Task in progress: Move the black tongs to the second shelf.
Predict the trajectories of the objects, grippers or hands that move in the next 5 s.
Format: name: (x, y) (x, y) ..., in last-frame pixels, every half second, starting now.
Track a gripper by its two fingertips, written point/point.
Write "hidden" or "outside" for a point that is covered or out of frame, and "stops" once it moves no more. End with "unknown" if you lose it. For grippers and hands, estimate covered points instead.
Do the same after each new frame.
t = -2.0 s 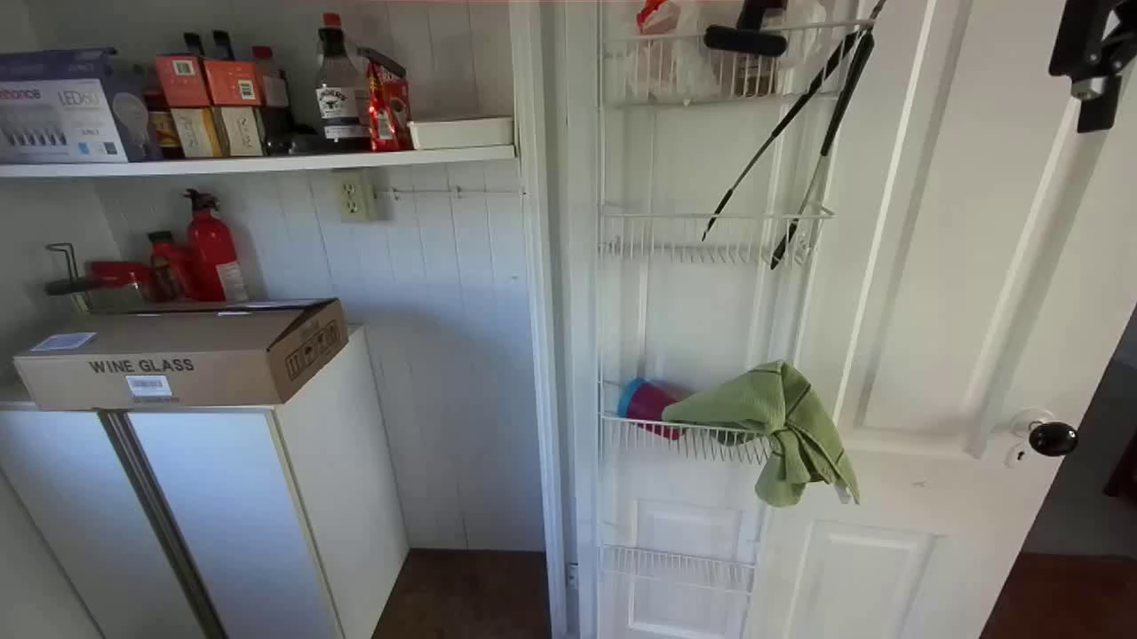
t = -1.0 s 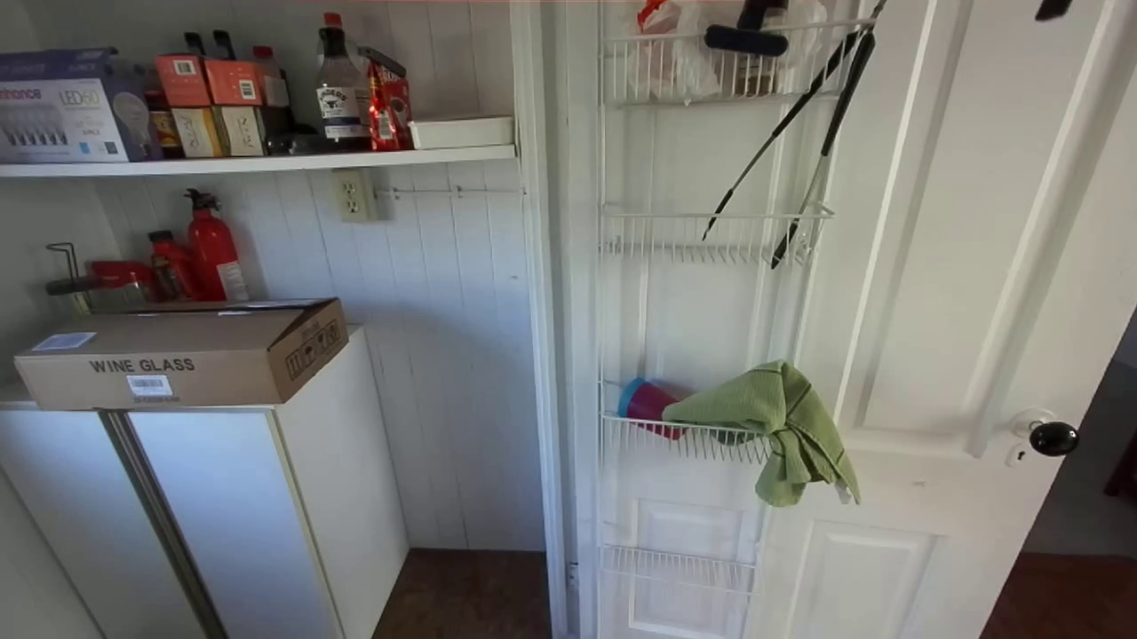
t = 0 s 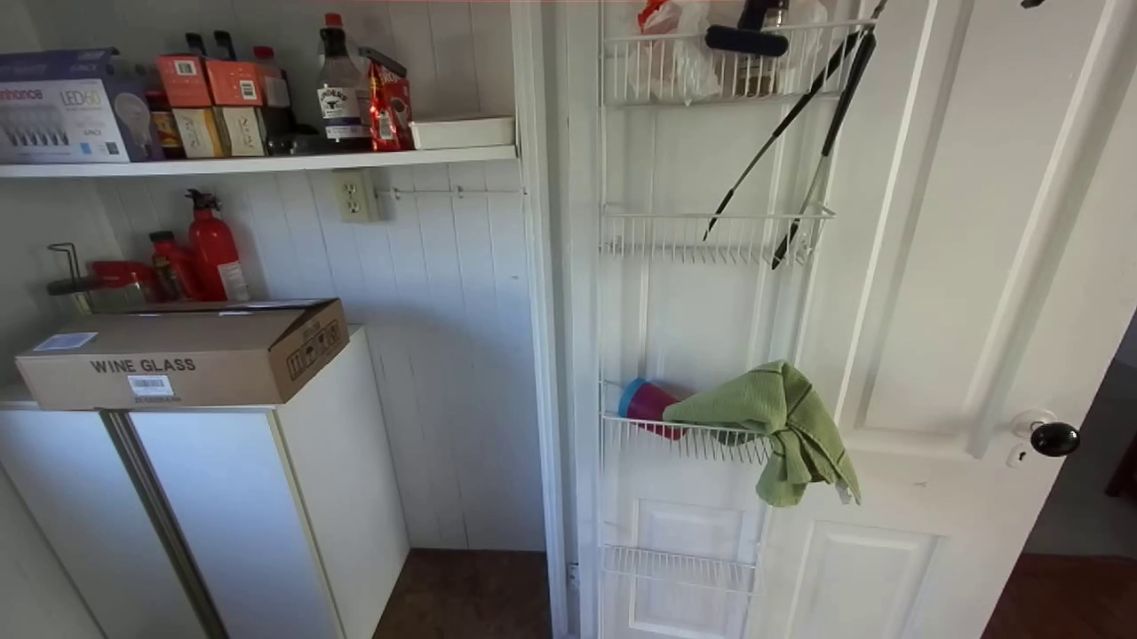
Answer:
black robot gripper: (988, 0)/(1027, 5) (960, 0)/(1004, 15) (911, 0)/(954, 7) (885, 0)/(928, 12) (865, 0)/(906, 4) (871, 0)/(911, 10) (870, 0)/(908, 9) (867, 0)/(901, 3) outside (872, 0)/(902, 2) (875, 0)/(899, 2)

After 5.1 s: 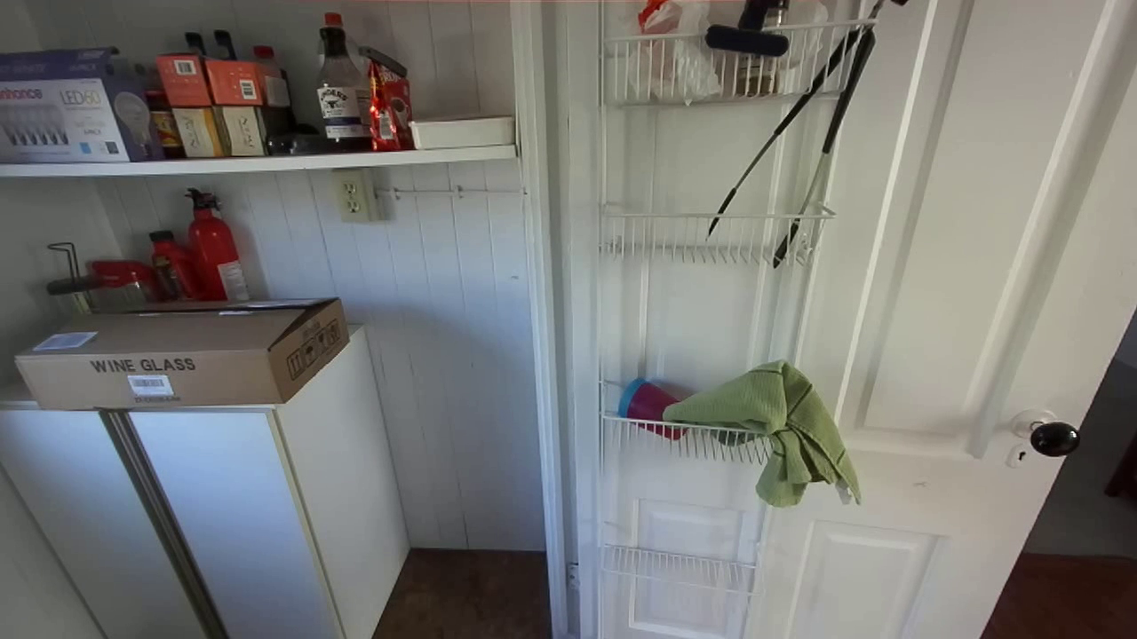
black tongs: (812, 121) (812, 121) (813, 120) (818, 103) (830, 75) (844, 56) (861, 35) (875, 20) (886, 11) (899, 4) (951, 5)

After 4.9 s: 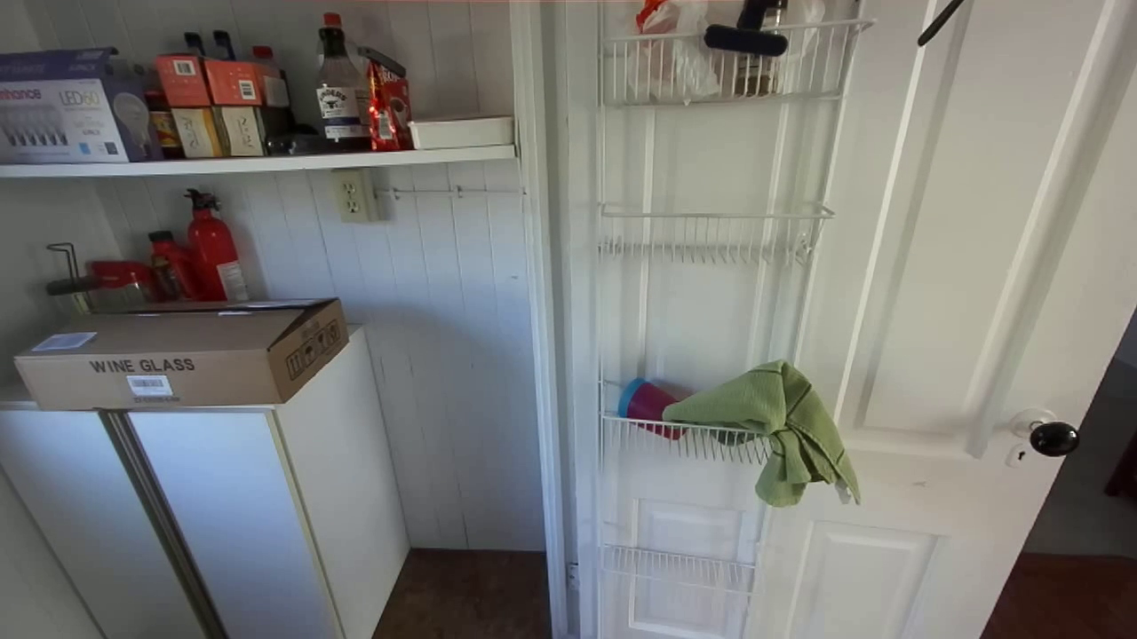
black tongs: (945, 5) (992, 4) (995, 26) (995, 50) (978, 75) (950, 100) (932, 122) (917, 143) (902, 163) (890, 177) (843, 224)
black robot gripper: outside outside outside outside outside outside outside outside (1011, 20)/(1023, 27) (995, 36)/(1007, 45) (976, 45)/(996, 60)

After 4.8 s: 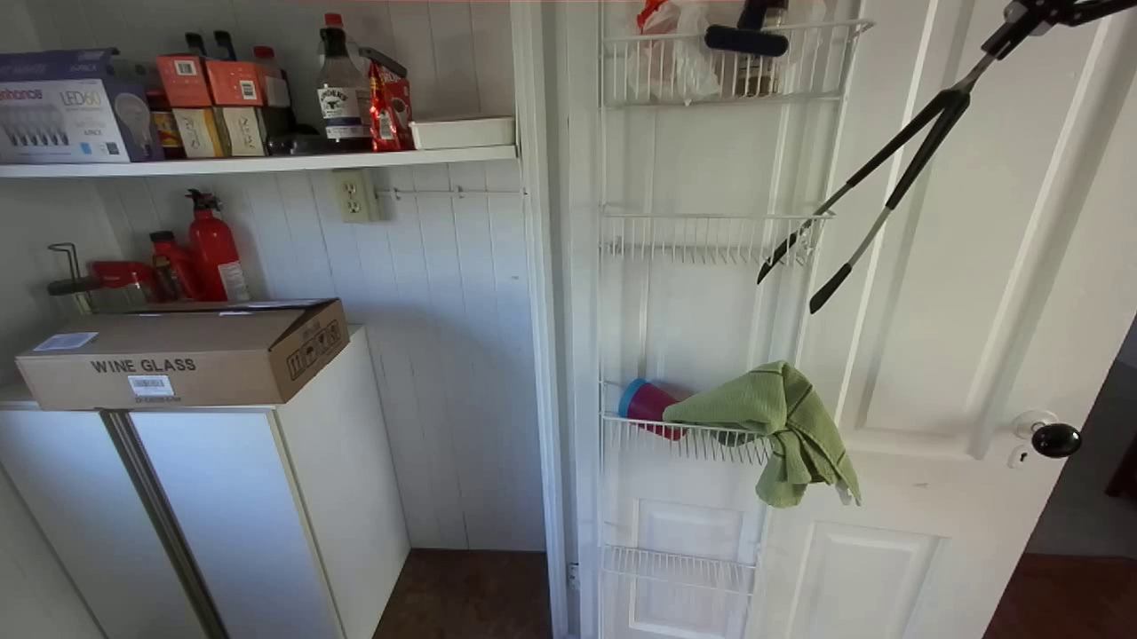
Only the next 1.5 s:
black tongs: (881, 186) (785, 281) stops
black robot gripper: (982, 46)/(993, 55) (966, 43)/(1000, 68) (980, 14)/(1043, 60) (1059, 0)/(1117, 34)

